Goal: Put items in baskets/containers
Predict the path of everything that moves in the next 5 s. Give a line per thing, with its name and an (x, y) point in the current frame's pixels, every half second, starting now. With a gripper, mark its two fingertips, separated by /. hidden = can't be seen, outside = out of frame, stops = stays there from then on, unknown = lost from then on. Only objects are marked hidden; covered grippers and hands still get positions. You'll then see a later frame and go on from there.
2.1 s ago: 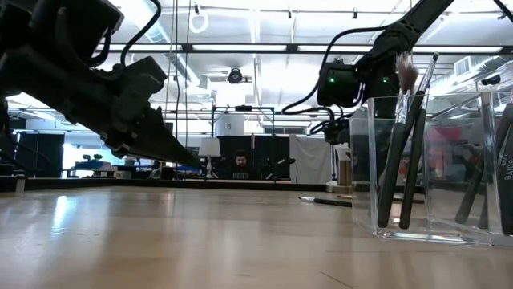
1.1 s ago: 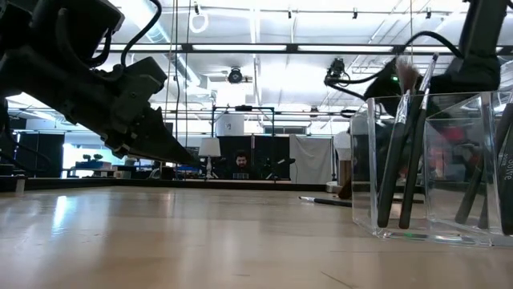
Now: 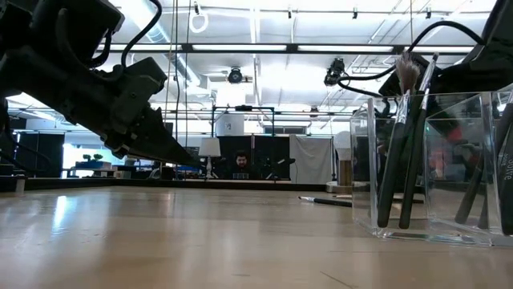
slim black makeup brush: (379, 199) (379, 199) (379, 199) (379, 199) (378, 186) (379, 154) hidden hidden hidden (323, 27) (320, 32)
robot's left gripper: (190, 162)/(190, 162) (190, 162)/(190, 162) (190, 162)/(190, 162) (190, 162)/(190, 162) (190, 162)/(190, 162) (205, 135)/(206, 135) (292, 54)/(294, 45) outside outside (341, 39)/(342, 37) (335, 49)/(336, 47)
robot's right gripper: (376, 208)/(378, 207) (371, 205)/(372, 204) (359, 196)/(361, 196) (361, 208)/(363, 206) (363, 206)/(363, 206) (339, 143)/(339, 143) outside outside outside outside outside/(316, 9)

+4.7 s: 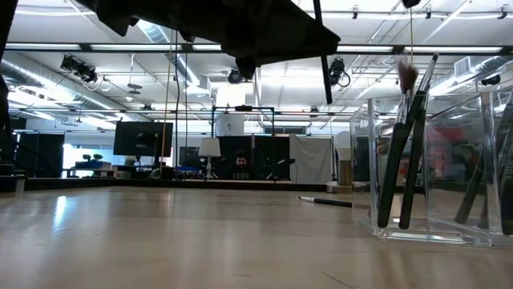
slim black makeup brush: (321, 31) (320, 32) (330, 11) hidden hidden (457, 88) (464, 111) (470, 130) (471, 131) (474, 135) (484, 146)
robot's left gripper: (336, 45)/(337, 43) (334, 50)/(336, 48) (335, 36)/(343, 24) outside (242, 28)/outside (242, 29)/(246, 1) (242, 29)/(246, 2) (241, 31)/(245, 3) (242, 33)/(247, 6) stops
robot's right gripper: outside outside/(310, 1) outside outside outside (446, 6)/(446, 6) (444, 69)/(444, 72) (459, 77)/(460, 90) (456, 9)/(455, 13) (434, 102)/(434, 102) (451, 82)/(451, 82)

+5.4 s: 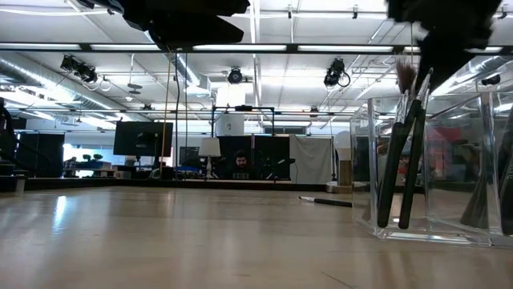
black brush with silver ferrule: (338, 203) (338, 203) (337, 203) (336, 202) (327, 185) (306, 110) (312, 33) (316, 20) (317, 22) (301, 57) (290, 63)
robot's left gripper: (242, 36)/(248, 10) (240, 42)/(245, 18) (240, 45)/(246, 22) (240, 46)/(245, 24) (213, 92)/(207, 86) (211, 73)/(201, 56) (255, 3)/outside outside outside (266, 6)/(266, 5) (264, 16)/(264, 13)
robot's right gripper: (419, 96)/(420, 96) (322, 145)/(330, 150) (319, 197)/(326, 194) (332, 213)/(333, 212) (311, 196)/(312, 196) (264, 81)/(264, 81) outside outside outside (295, 29)/(291, 41) (271, 26)/(272, 40)

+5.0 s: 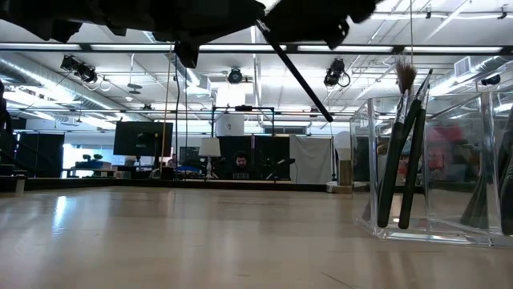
black brush with silver ferrule: (290, 63) (288, 59) hidden hidden (410, 39) (385, 108) (382, 139) (383, 140) (394, 146) (408, 152) (408, 152)
robot's left gripper: (264, 15)/(264, 14) (264, 13)/(264, 9) outside outside (238, 4)/outside (238, 4)/outside (238, 5)/outside (239, 6)/outside (237, 16)/outside (236, 20)/outside (240, 24)/outside
robot's right gripper: (276, 29)/(275, 43) (256, 30)/(257, 32) outside outside (381, 3)/(381, 5) (362, 33)/(365, 38) outside/(371, 6) outside (368, 89)/(368, 90) (387, 12)/(387, 12) (414, 38)/(414, 38)

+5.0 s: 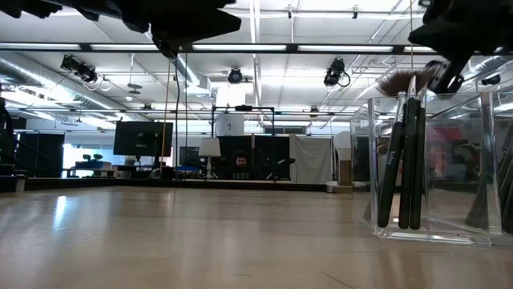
robot's left gripper: (240, 24)/outside (249, 44)/(254, 20) (249, 43)/(254, 18) (252, 35)/(255, 12) (226, 24)/(228, 4) (204, 63)/(204, 53) (160, 70)/(160, 70) (141, 57)/(141, 57) (137, 71)/(136, 70) (143, 81)/(143, 81) (145, 85)/(144, 84)
robot's right gripper: (414, 38)/(414, 38) (404, 29)/(404, 29) (432, 29)/(432, 29) (432, 61)/(432, 61) (411, 73)/(411, 73) stops

